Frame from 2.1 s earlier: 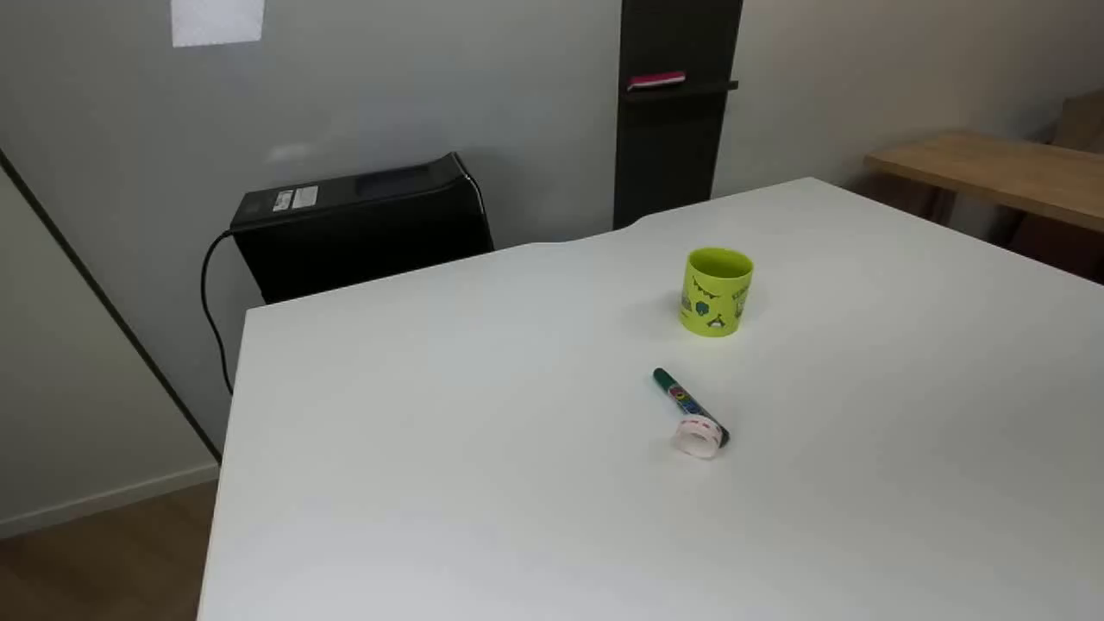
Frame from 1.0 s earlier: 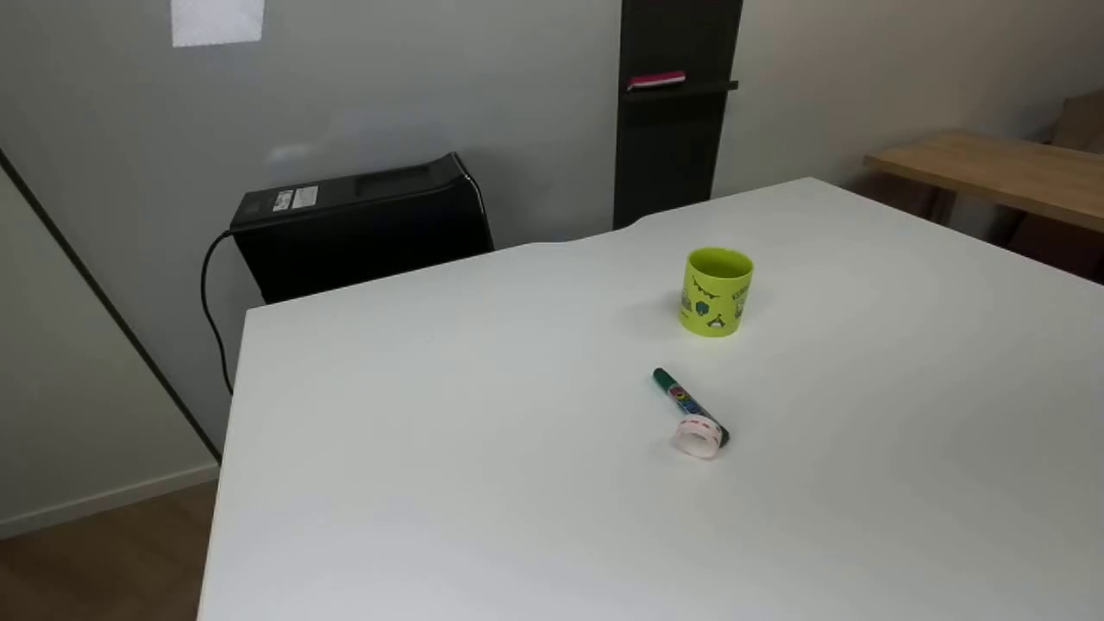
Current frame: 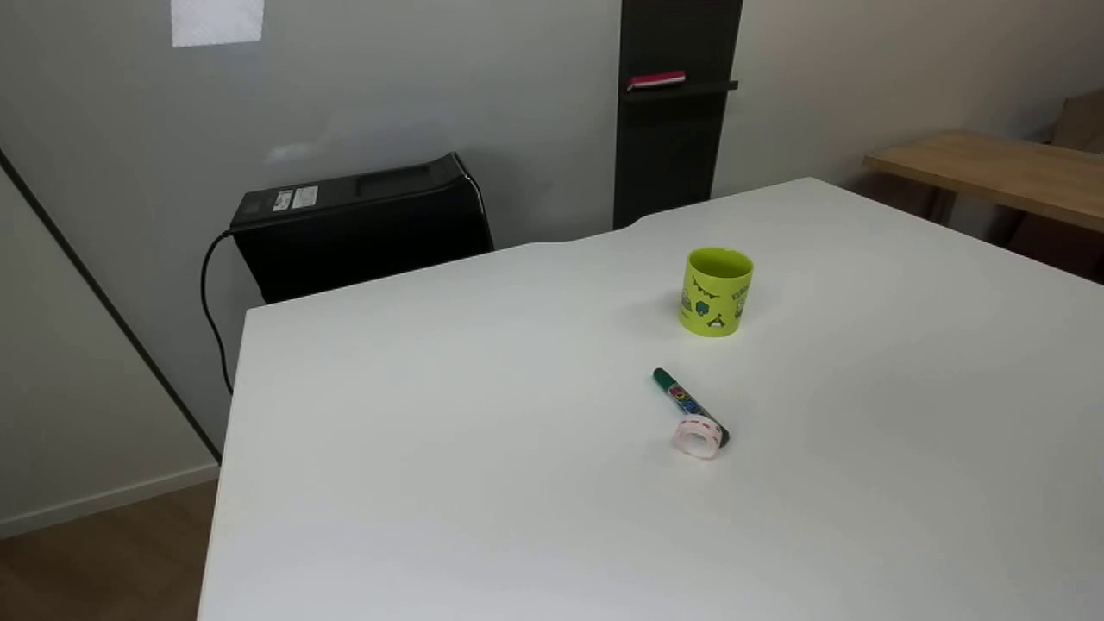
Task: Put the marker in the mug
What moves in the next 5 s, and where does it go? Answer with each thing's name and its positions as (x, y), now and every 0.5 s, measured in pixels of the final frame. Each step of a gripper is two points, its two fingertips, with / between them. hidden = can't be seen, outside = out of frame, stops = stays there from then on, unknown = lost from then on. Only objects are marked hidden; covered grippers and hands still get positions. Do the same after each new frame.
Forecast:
gripper: outside outside/(1075, 129) outside/(1059, 142) (1005, 205)/(934, 204) (880, 230)/(813, 230) (784, 273)/(723, 281) (736, 315)/(677, 331) (758, 322)/(693, 335) (767, 347)/(698, 358) (763, 369)/(695, 382) (756, 379)/(688, 394)

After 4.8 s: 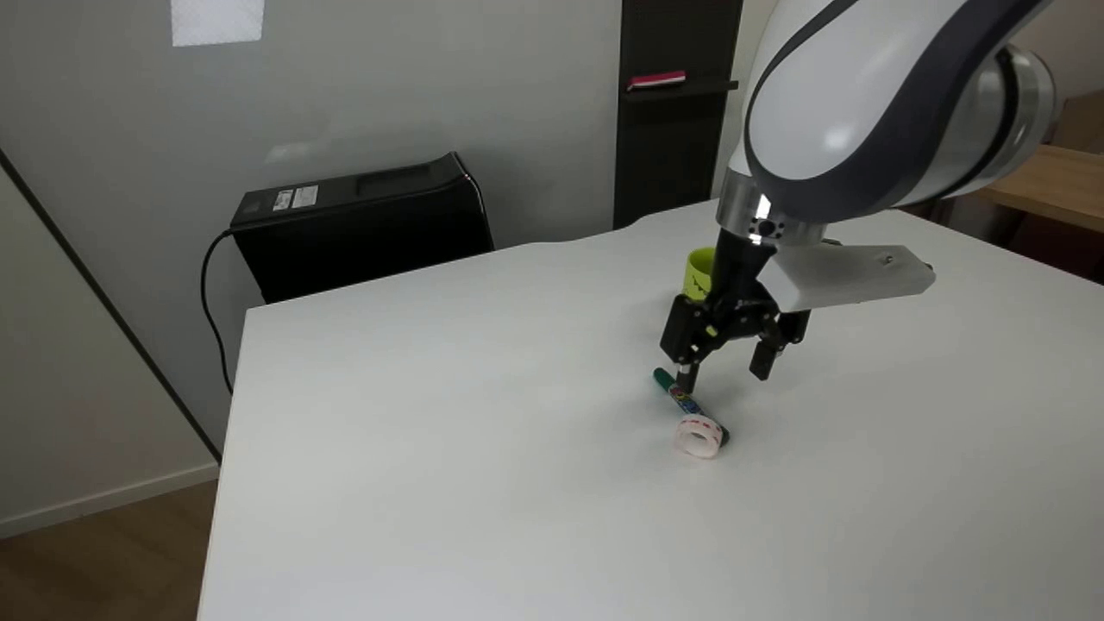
green marker: (690, 405) (690, 405) (690, 405) (690, 405) (690, 405) (691, 405) (712, 400) (740, 370) (765, 336) (774, 285) (783, 235)
gripper: (756, 375)/(688, 388) (756, 380)/(688, 394) (756, 381)/(689, 395) (757, 382)/(692, 398) (757, 410)/(693, 429) (746, 421)/(701, 436) (732, 422)/(719, 427) (765, 394)/(752, 398) (779, 360)/(765, 363) (785, 323)/(770, 324) (802, 249)/(787, 248)

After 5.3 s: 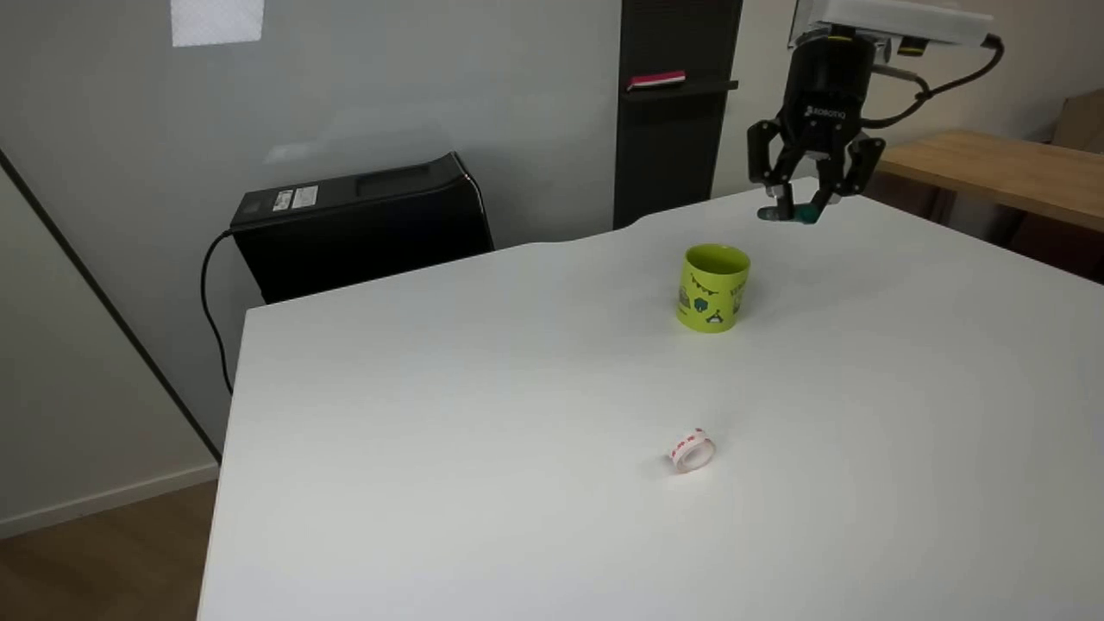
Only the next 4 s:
green marker: (788, 214) (762, 244) (737, 250) (712, 226) (713, 232) (717, 249) (723, 261) (726, 264) (713, 273)
gripper: (804, 229)/(788, 227) (773, 261)/(759, 257) (741, 269)/(728, 266) (712, 244)/(699, 240) (715, 250)/(701, 246) (718, 269)/(704, 264) (730, 281)/(716, 276) (741, 291)/(715, 281) (754, 293)/(690, 269)

